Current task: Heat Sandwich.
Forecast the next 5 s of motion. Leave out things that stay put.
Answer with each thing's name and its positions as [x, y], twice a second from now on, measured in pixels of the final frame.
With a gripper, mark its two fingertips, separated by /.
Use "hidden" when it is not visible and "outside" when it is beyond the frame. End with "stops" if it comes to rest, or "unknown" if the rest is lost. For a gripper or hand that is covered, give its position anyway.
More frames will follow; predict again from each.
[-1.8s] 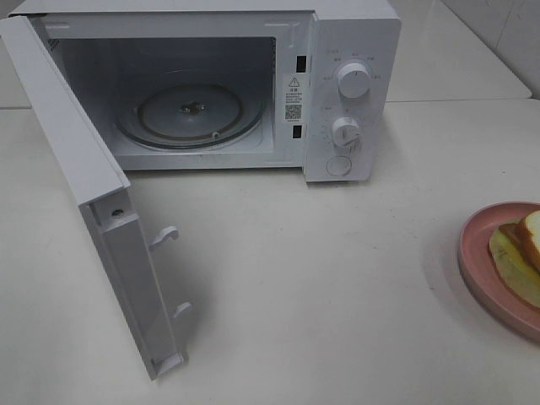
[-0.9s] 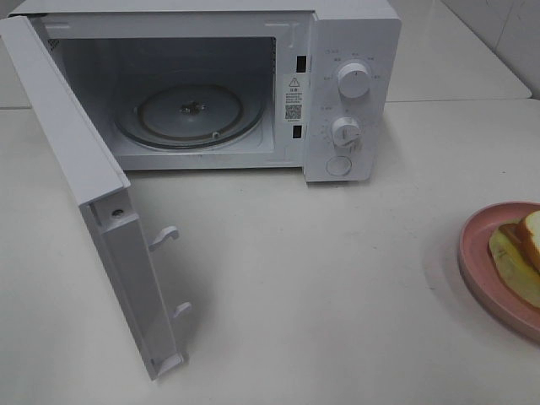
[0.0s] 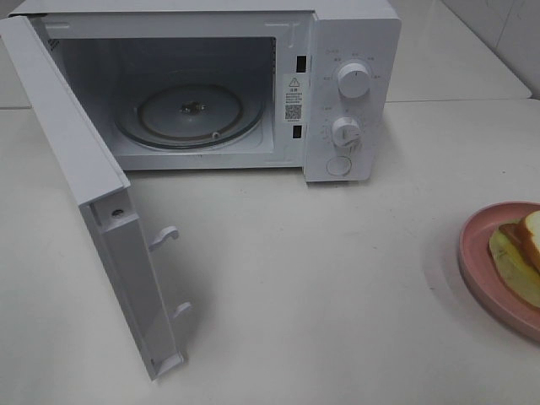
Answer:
white microwave door: [89, 181] [89, 181] [89, 181] [89, 181] [89, 181] [89, 181] [89, 181] [99, 177] [124, 167] [141, 148] [155, 128]
black robot gripper: outside outside outside outside outside outside outside [25, 139]/[32, 199] [85, 144]/[102, 205] [139, 126]/[166, 181] [191, 102]/[229, 148]

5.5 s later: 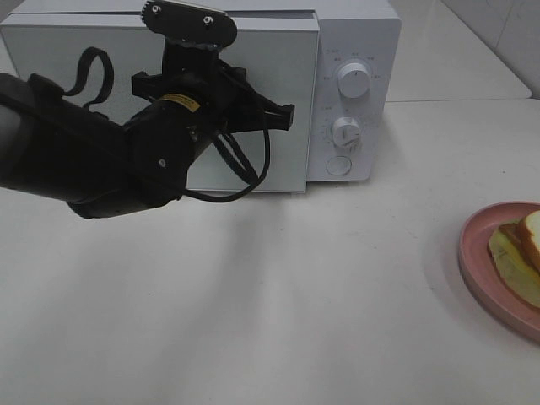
black robot gripper: [243, 78]/[292, 116] [265, 84]/[314, 117] [270, 82]/[317, 114] [259, 90]/[296, 120] [296, 155]/[314, 184] [243, 178]/[253, 208] [131, 174]/[138, 203] outside outside outside outside

